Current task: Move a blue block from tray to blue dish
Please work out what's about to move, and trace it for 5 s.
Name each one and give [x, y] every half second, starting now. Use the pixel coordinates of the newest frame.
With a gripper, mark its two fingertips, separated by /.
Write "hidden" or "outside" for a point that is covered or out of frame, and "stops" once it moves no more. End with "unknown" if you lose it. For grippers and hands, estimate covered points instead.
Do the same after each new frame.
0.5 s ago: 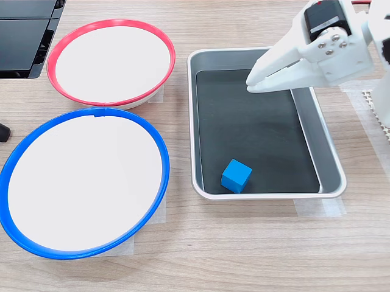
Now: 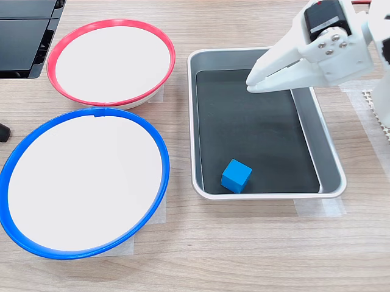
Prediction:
blue block: [236, 176] [236, 176] [236, 176] [236, 176] [236, 176] [240, 169] [160, 149] [92, 162] [83, 178] stops
white robot gripper: [247, 84]/[248, 90] [245, 101]/[254, 108] [243, 118]/[259, 127] [237, 137]/[262, 147] [226, 159]/[262, 171] [225, 159]/[259, 169] [144, 139]/[178, 151] [53, 110]/[103, 130] [145, 71]/[169, 86] [233, 70]/[234, 78] [248, 93]/[249, 100]

